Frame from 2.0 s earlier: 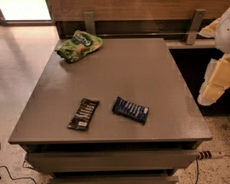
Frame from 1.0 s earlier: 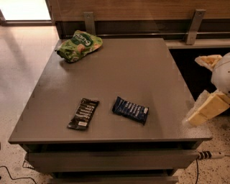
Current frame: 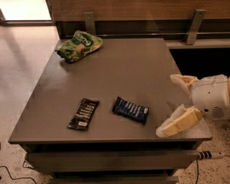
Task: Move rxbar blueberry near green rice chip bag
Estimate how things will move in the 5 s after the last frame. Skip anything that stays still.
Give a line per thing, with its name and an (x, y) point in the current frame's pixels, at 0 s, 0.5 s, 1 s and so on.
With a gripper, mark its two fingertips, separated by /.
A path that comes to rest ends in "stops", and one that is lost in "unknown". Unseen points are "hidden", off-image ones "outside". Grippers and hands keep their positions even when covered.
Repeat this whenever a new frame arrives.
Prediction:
blue rxbar blueberry bar: (130, 110) (130, 110) (130, 110) (130, 110) (130, 110) (130, 110) (130, 110) (130, 110) (130, 110) (131, 108) (134, 104)
white gripper with yellow fingers: (158, 133)/(171, 77) (157, 134)/(170, 78) (148, 136)/(160, 82) (138, 138)/(150, 86) (132, 138)/(143, 88) (130, 139)/(142, 90) (126, 136)/(138, 95) (125, 128)/(135, 98) (126, 121)/(132, 100) (127, 115)/(131, 100) (131, 111)/(134, 96)

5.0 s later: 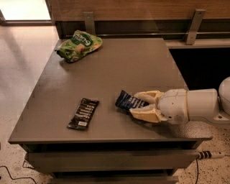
blue rxbar blueberry bar: (134, 104) (142, 86) (149, 63) (141, 47) (134, 31) (121, 32) (109, 32) (103, 38) (103, 43) (103, 49) (103, 51)
white gripper with yellow fingers: (131, 111)/(134, 96) (139, 93)/(142, 78) (146, 70)/(149, 55) (139, 53)/(143, 40) (132, 35)/(137, 24) (119, 35)/(123, 26) (106, 34)/(110, 27) (101, 41)/(105, 33) (101, 46)/(105, 39) (101, 51)/(105, 45) (100, 54)/(104, 47)

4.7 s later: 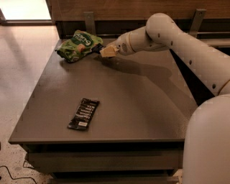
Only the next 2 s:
blue rxbar blueberry bar: (103, 50) (102, 52) (102, 54) (101, 57) (101, 60)
white gripper with yellow fingers: (101, 53)/(105, 46) (100, 54)/(103, 47) (98, 55)/(102, 49) (95, 58)/(101, 49) (90, 64)/(101, 48)

